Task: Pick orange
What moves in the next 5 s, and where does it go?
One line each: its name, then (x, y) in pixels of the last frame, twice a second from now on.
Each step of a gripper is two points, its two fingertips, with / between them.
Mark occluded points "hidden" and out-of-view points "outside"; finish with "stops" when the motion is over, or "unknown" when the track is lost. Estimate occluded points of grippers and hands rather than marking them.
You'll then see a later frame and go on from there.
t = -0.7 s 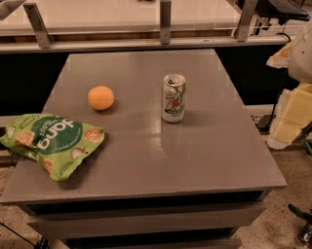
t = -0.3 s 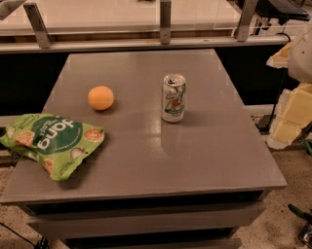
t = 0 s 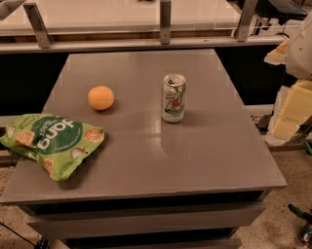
orange: (101, 98) (101, 98) (101, 98) (101, 98) (101, 98) (101, 98) (101, 98) (101, 98) (101, 98) (104, 101) (107, 102)
robot gripper: (274, 142)/(267, 60) (253, 127)/(237, 48) (223, 112)/(199, 38) (194, 103)/(165, 32) (175, 101)/(145, 34) (157, 98)/(120, 37) (138, 101)/(98, 49) (127, 107)/(86, 62) (124, 112)/(87, 74) (118, 115)/(91, 89) (114, 113)/(96, 94)

